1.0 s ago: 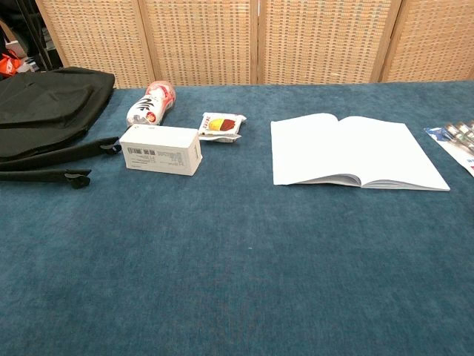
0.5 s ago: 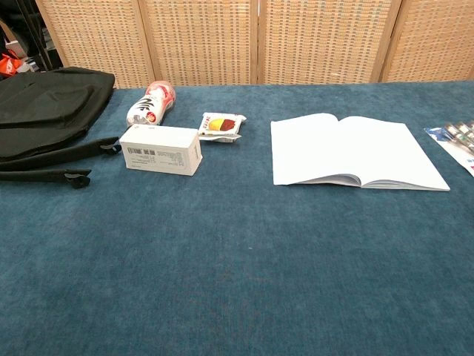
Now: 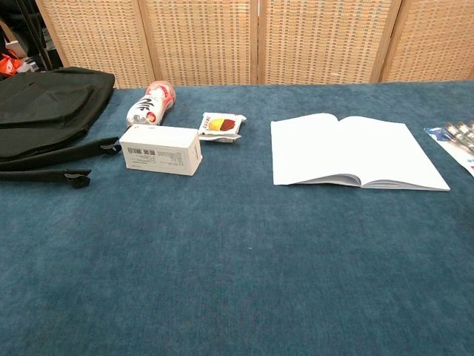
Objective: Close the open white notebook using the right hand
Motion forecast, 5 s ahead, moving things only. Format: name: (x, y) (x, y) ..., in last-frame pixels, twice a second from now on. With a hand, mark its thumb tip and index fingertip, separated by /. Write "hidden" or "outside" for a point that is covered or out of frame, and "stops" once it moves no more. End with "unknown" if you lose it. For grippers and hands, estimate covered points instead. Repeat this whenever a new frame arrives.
white notebook with yellow stripe: (354, 152) (354, 152) (354, 152) (354, 152) (354, 152) (354, 152) (354, 152) (354, 152) (356, 150) (359, 149) (364, 144)
right robot hand: outside (419, 193)/(395, 98) (360, 198)/(338, 112) (330, 193)/(309, 114) (324, 187)/(305, 111) (319, 188)/(302, 115) (320, 188)/(304, 118) (321, 190)/(308, 121) (325, 186)/(314, 118) (329, 185)/(320, 121) (343, 176)/(342, 113)

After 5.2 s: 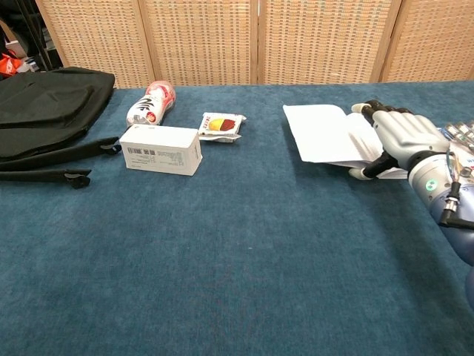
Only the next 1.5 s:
white notebook with yellow stripe: (366, 142) (387, 131) (399, 127) (405, 135)
right robot hand: (350, 171)/(353, 109) (378, 133)/(376, 88) (417, 103)/(422, 51) outside

